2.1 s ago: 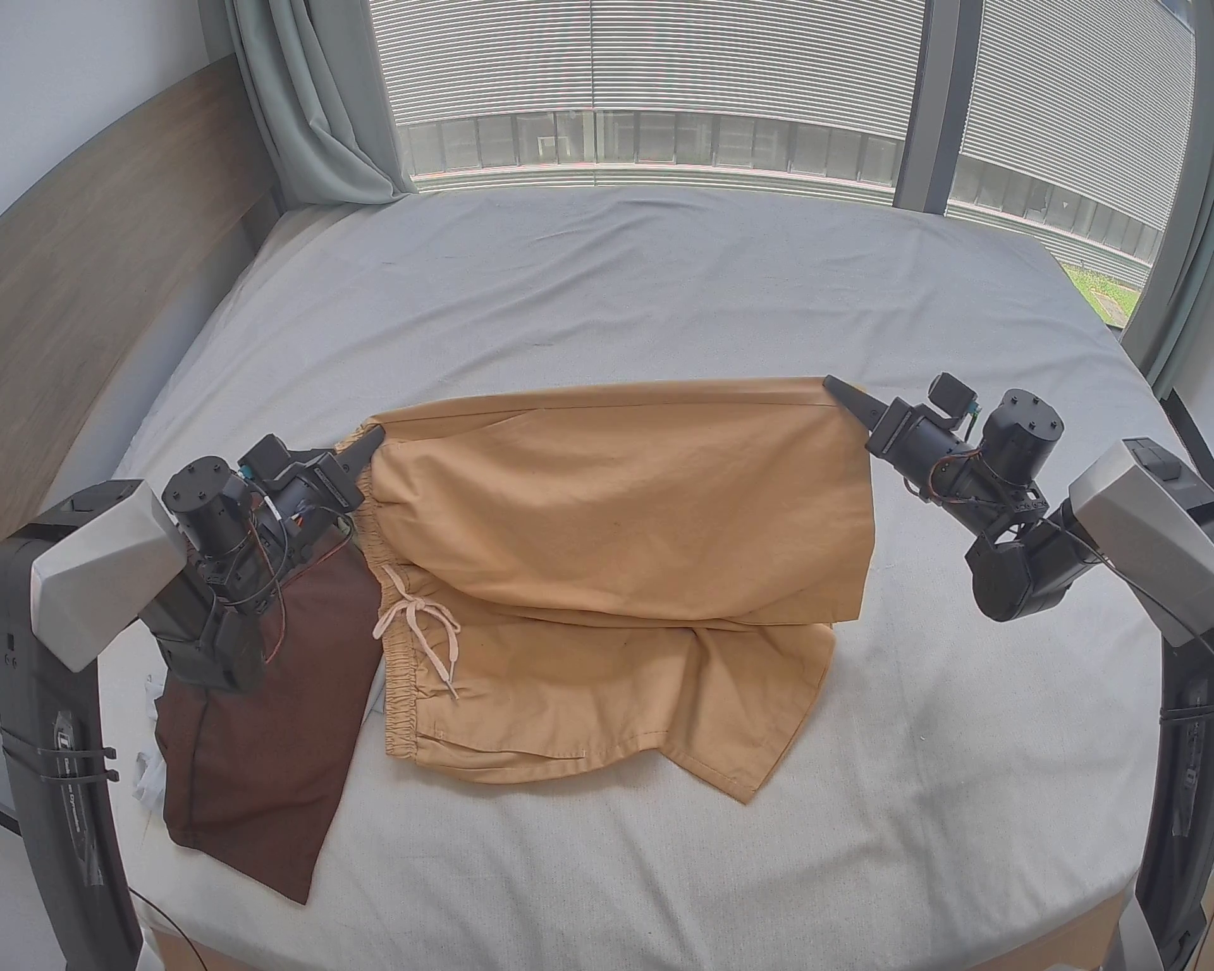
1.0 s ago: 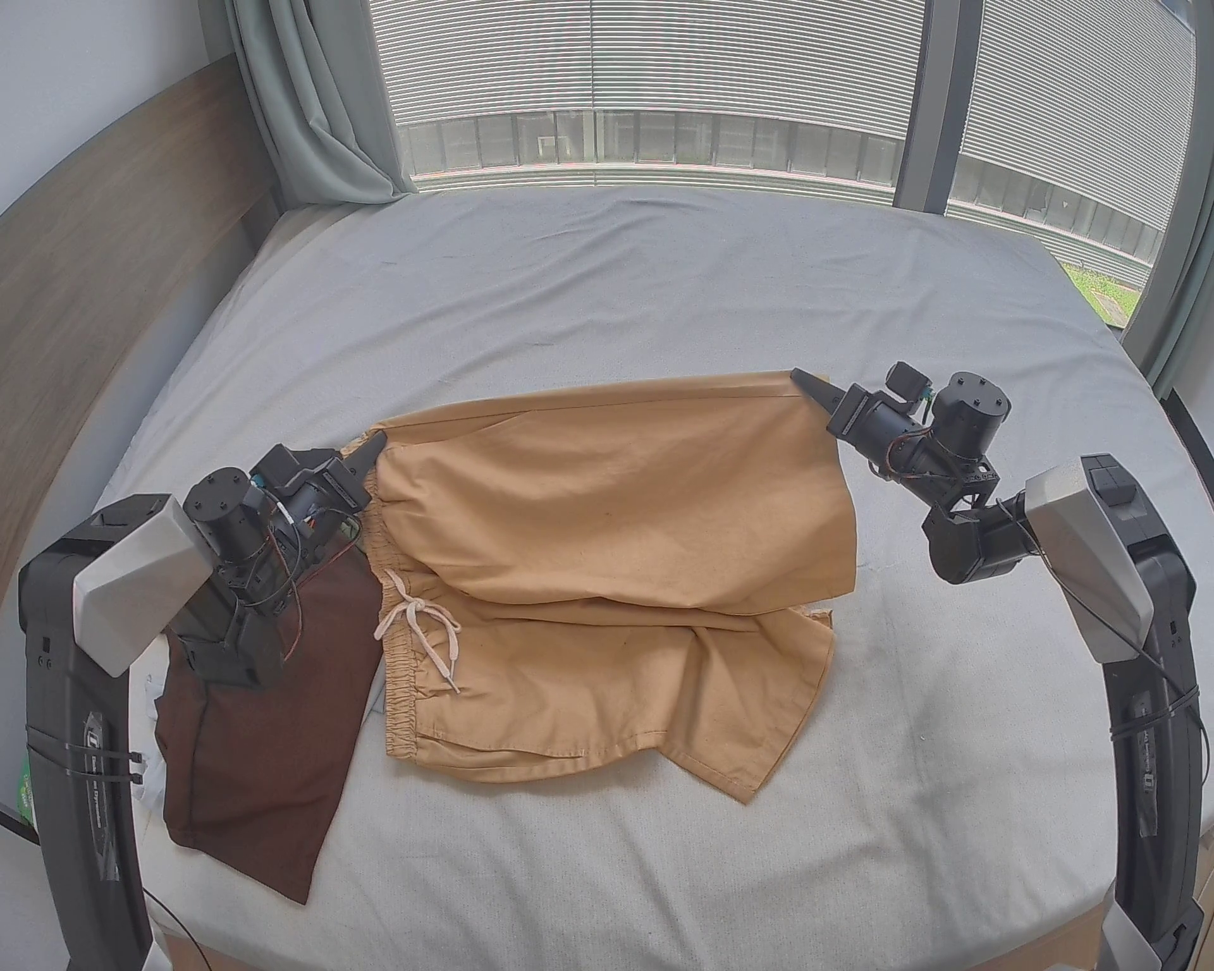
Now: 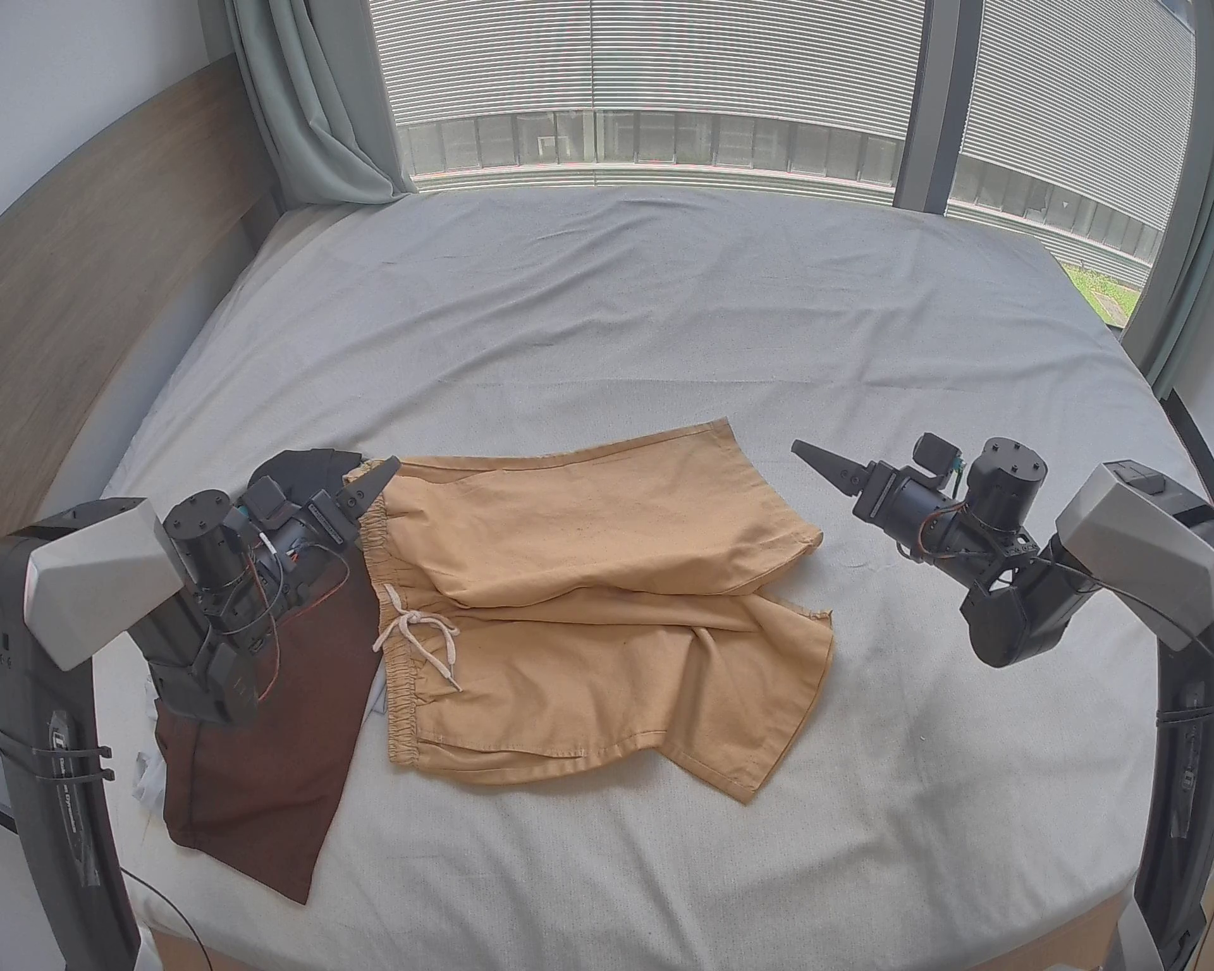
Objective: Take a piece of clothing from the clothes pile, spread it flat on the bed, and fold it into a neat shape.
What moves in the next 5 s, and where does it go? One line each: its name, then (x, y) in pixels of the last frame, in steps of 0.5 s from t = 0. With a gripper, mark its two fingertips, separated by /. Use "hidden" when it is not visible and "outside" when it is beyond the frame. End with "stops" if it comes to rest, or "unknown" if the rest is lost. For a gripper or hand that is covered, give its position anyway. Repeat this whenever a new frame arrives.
robot's left gripper: (358, 499)/(396, 467) (333, 547)/(381, 532) (324, 551)/(371, 547) (327, 592)/(370, 591) (348, 667)/(394, 675) (364, 711)/(411, 719) (380, 739)/(427, 745) (392, 737)/(441, 735) (420, 746)/(434, 746) (409, 734)/(413, 733) (401, 728)/(405, 728)
robot's right gripper: (798, 444)/(833, 460) (826, 514)/(860, 527) (840, 519)/(873, 533) (833, 542)/(867, 557) (823, 569)/(860, 585) (818, 581)/(856, 596) (821, 578)/(858, 594) (824, 575)/(861, 592) (827, 572)/(864, 589) (816, 599)/(854, 616) (802, 605)/(836, 631)

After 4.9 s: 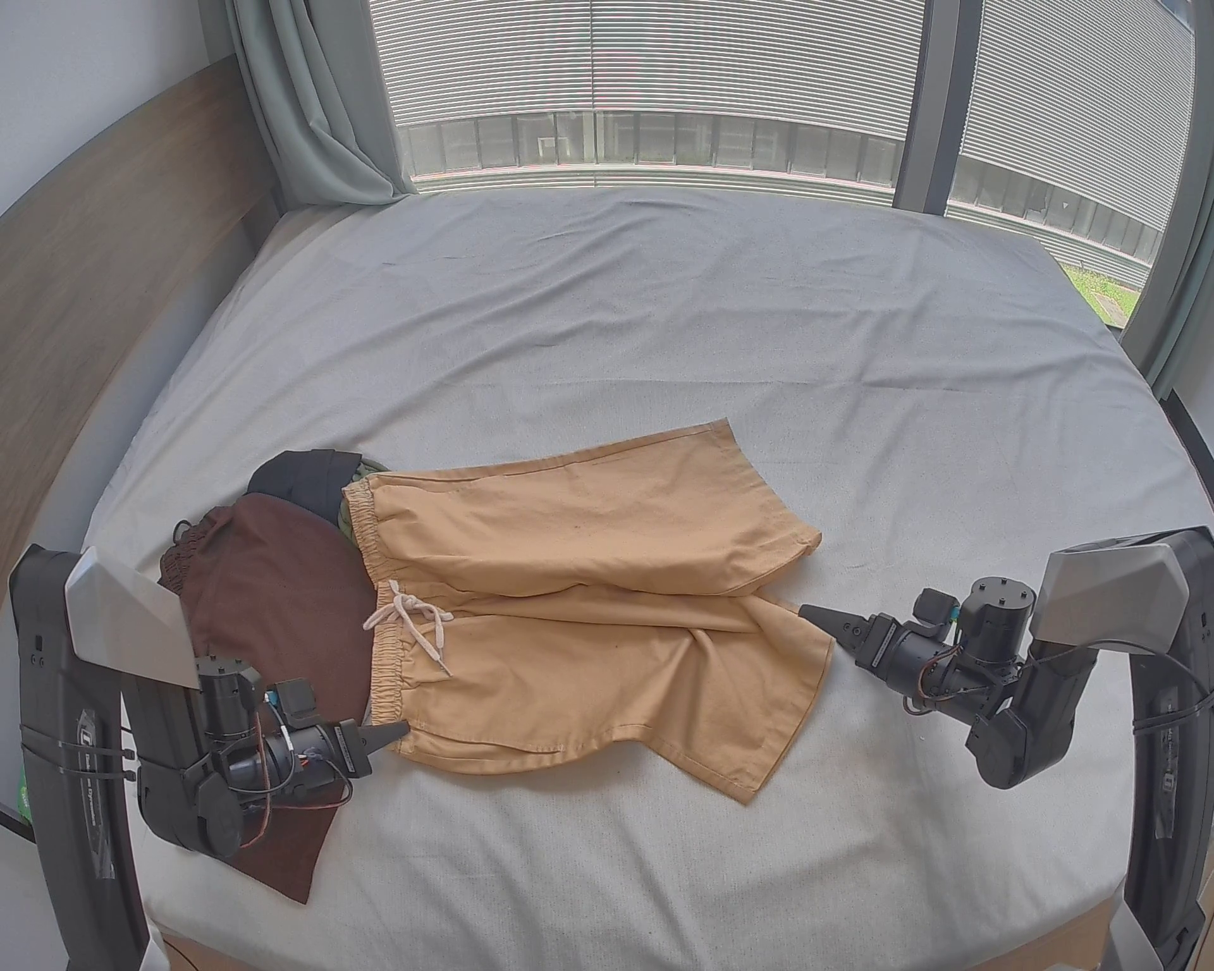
robot's left gripper: (402, 728)/(405, 728) (402, 728)/(405, 728) (401, 729)/(405, 728) (402, 730)/(406, 730) (402, 730)/(406, 729) (402, 730)/(406, 729) (402, 730)/(406, 729) (402, 729)/(406, 729) (402, 729)/(406, 729) (402, 733)/(406, 733) (387, 752)/(391, 752)
robot's right gripper: (803, 606)/(840, 632) (811, 620)/(812, 621) (827, 580)/(829, 582) (827, 572)/(838, 581) (818, 635)/(850, 647) (809, 708)/(847, 701) (785, 759)/(826, 749) (767, 748)/(810, 743) (787, 743)/(790, 742) (810, 744)/(813, 744) (834, 770)/(836, 769)

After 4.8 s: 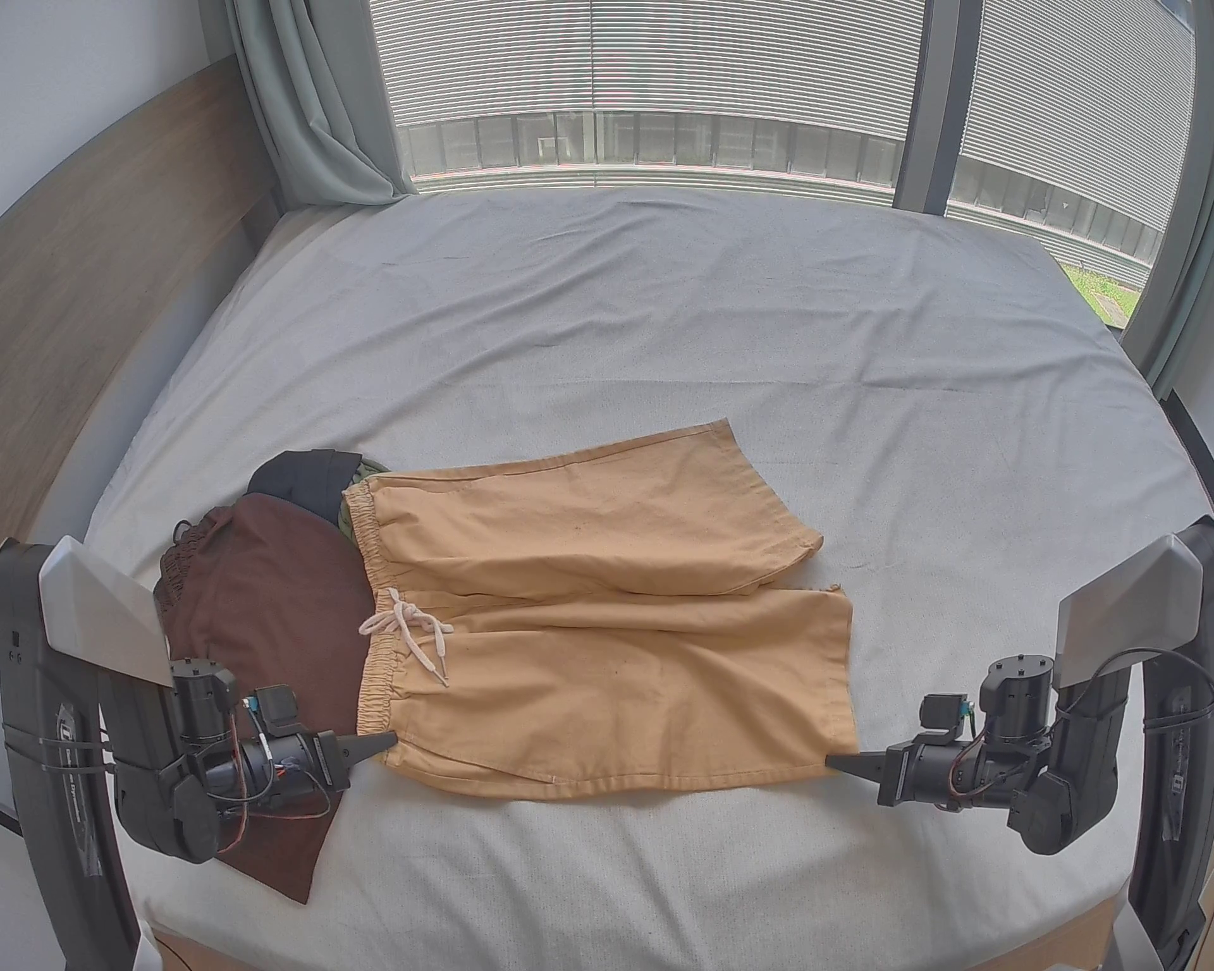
tan drawstring shorts: (596, 620) (594, 639) (594, 652) (595, 669) (596, 679) (593, 672) (588, 658) (588, 647) (588, 638) (587, 622) (585, 606)
robot's left gripper: (391, 739)/(395, 740) (384, 775)/(387, 776) (379, 795)/(382, 797) (375, 834)/(378, 837) (379, 847)/(382, 849) (376, 825)/(380, 827) (380, 767)/(383, 768) (382, 732)/(385, 733) (379, 708)/(382, 709) (372, 690)/(375, 690) (361, 656)/(364, 656)
robot's right gripper: (828, 757)/(831, 756) (839, 787)/(841, 786) (846, 803)/(848, 802) (852, 827)/(855, 825) (858, 838)/(861, 836) (857, 804)/(860, 802) (859, 736)/(861, 735) (864, 713)/(865, 712) (871, 699)/(873, 698) (881, 663)/(883, 662) (876, 628)/(877, 627)

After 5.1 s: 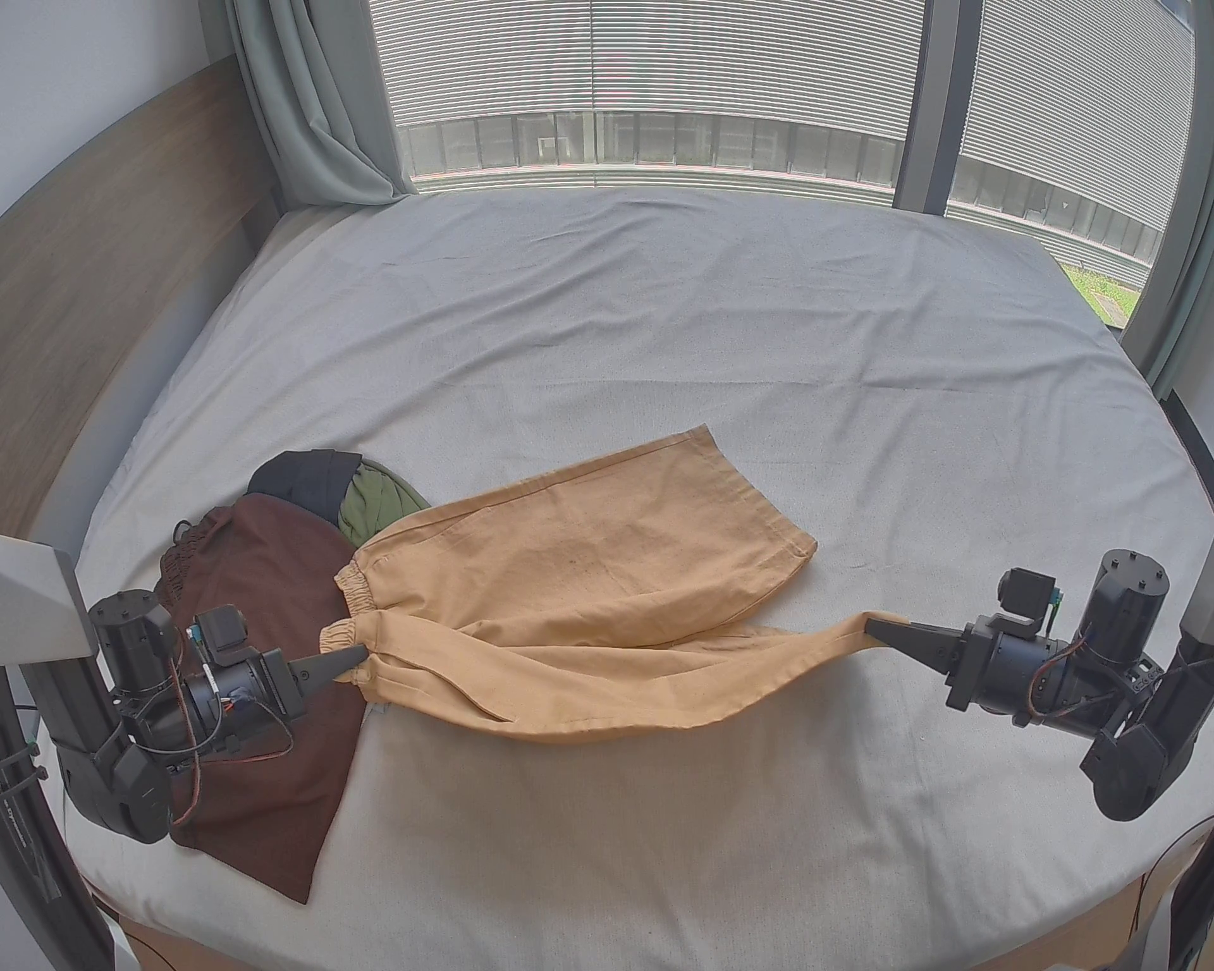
tan drawstring shorts: (584, 603) (594, 583) (602, 569) (604, 562) (598, 557) (594, 557) (591, 556) (585, 559) stops
robot's left gripper: (361, 654)/(364, 653) (360, 643)/(362, 642) (351, 617)/(354, 616) (349, 607)/(352, 604) (346, 589)/(349, 587) (345, 579)/(347, 576) (344, 576)/(347, 573) (337, 579)/(350, 565) (321, 579)/(354, 539) stops
robot's right gripper: (870, 622)/(871, 621) (852, 570)/(854, 569) (844, 482)/(846, 483) (818, 420)/(819, 421) (792, 415)/(794, 416) (773, 404)/(775, 406) (756, 402)/(759, 404) (743, 410)/(756, 418) (730, 421)/(768, 445) (734, 455)/(773, 478) (748, 511)/(786, 531)

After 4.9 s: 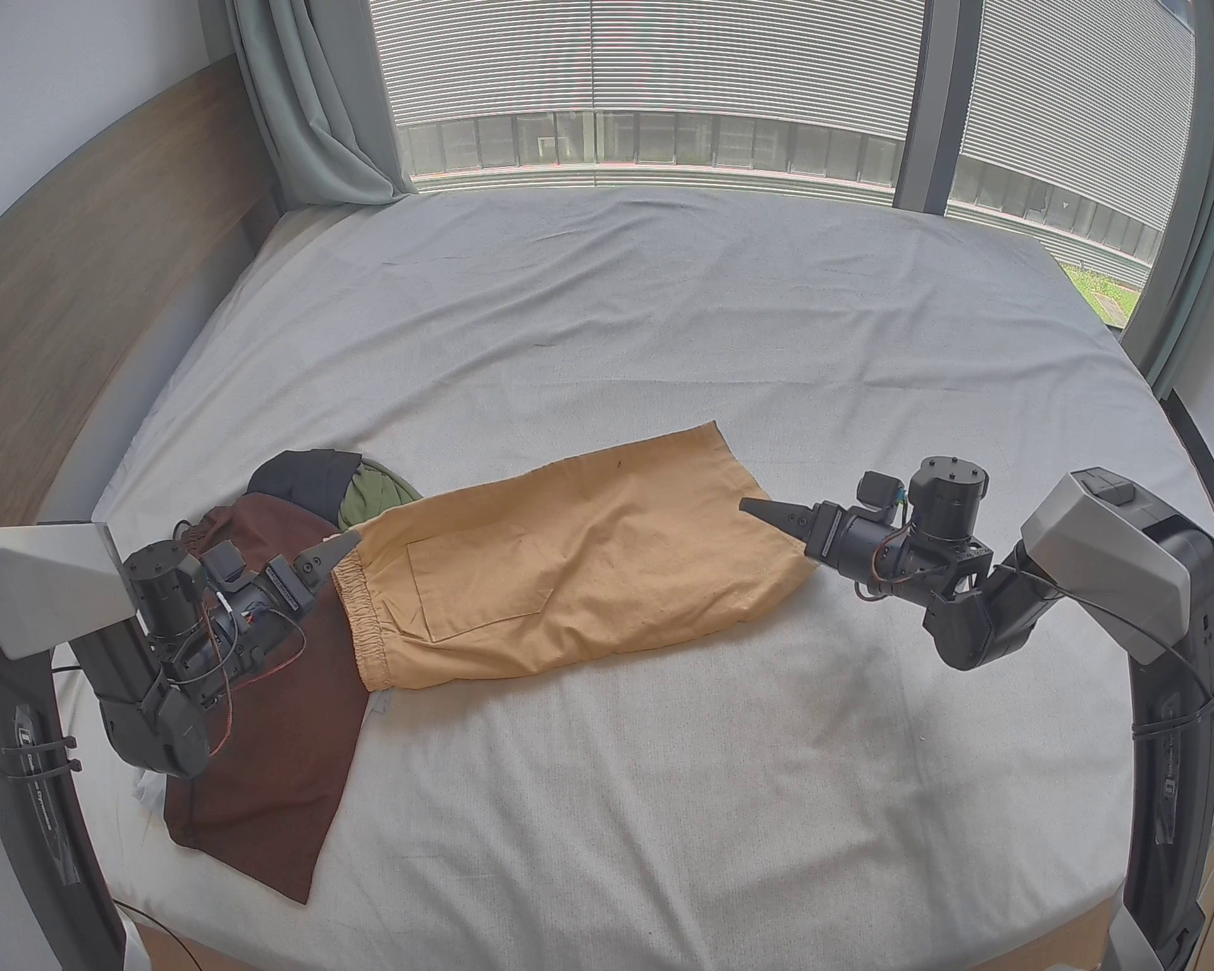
tan drawstring shorts: (579, 565) (579, 565) (579, 565) (579, 565) (579, 565) (579, 565) (579, 566) (588, 579) (613, 610) (639, 644) (655, 670)
robot's left gripper: (324, 579)/(358, 540) (334, 582)/(370, 546) (339, 579)/(377, 543) (339, 575)/(380, 542) (340, 576)/(381, 543) (341, 576)/(382, 544) (341, 576)/(382, 544) (344, 579)/(385, 547) (347, 591)/(392, 570) (358, 601)/(402, 581) (366, 607)/(409, 589)
robot's right gripper: (745, 505)/(784, 525) (756, 556)/(796, 574) (733, 587)/(778, 604) (700, 597)/(744, 620) (674, 577)/(718, 606) (660, 581)/(703, 610) (680, 605)/(687, 609) (690, 615)/(693, 617) (710, 651)/(713, 653) (745, 713)/(748, 714) (759, 742)/(763, 743)

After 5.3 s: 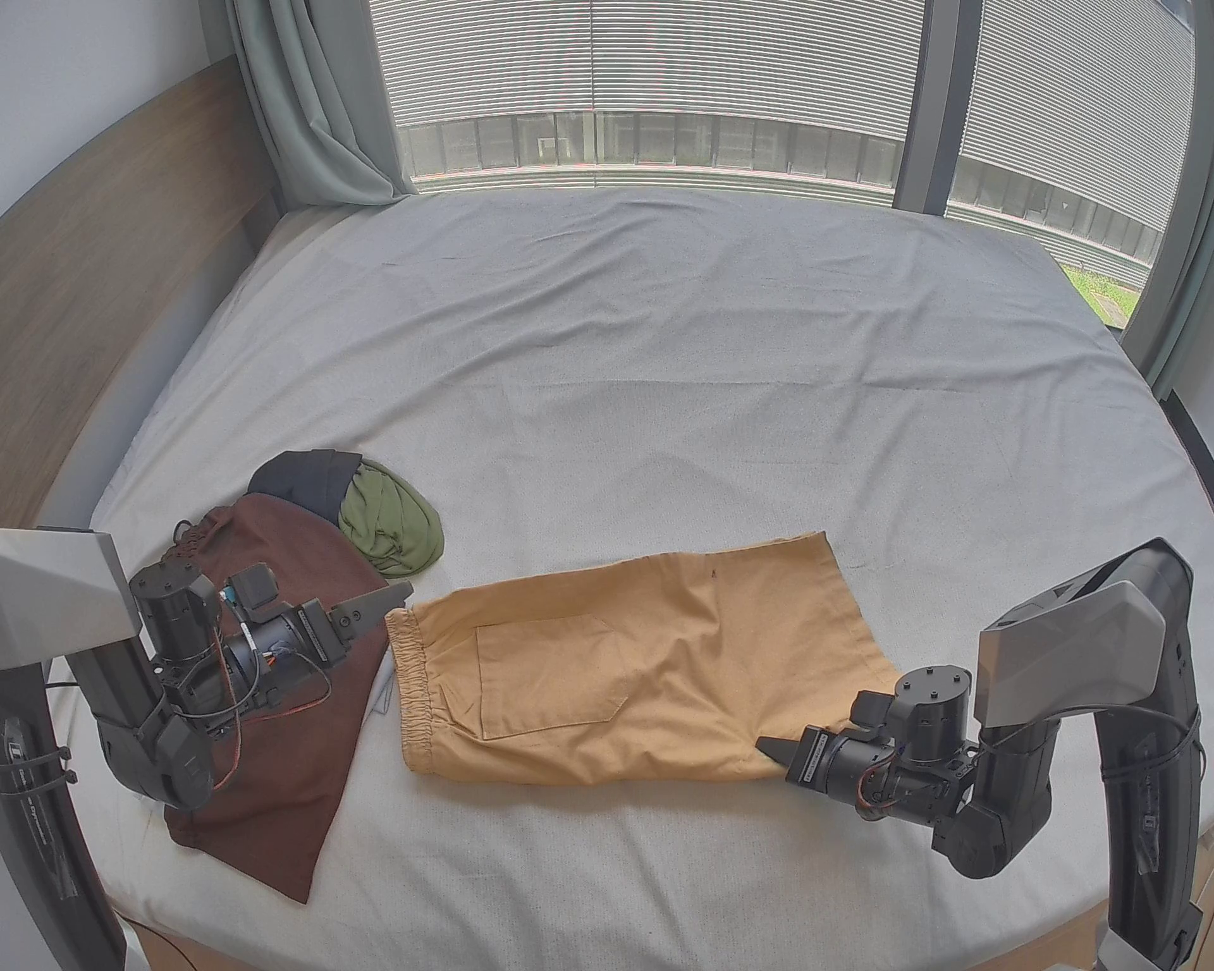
robot's left gripper: (365, 607)/(409, 590) (366, 608)/(409, 591) (365, 610)/(408, 593) (366, 614)/(409, 599) (369, 622)/(412, 608) (379, 644)/(421, 630) (398, 678)/(441, 663) (410, 698)/(454, 683) (427, 710)/(468, 685) (435, 705)/(481, 678) (462, 700)/(467, 696)
robot's right gripper: (760, 739)/(763, 741) (734, 738)/(786, 753) (723, 804)/(777, 801) (726, 755)/(775, 750) (751, 658)/(794, 659) (760, 649)/(802, 652) (760, 649)/(801, 652) (755, 659)/(797, 661) stops

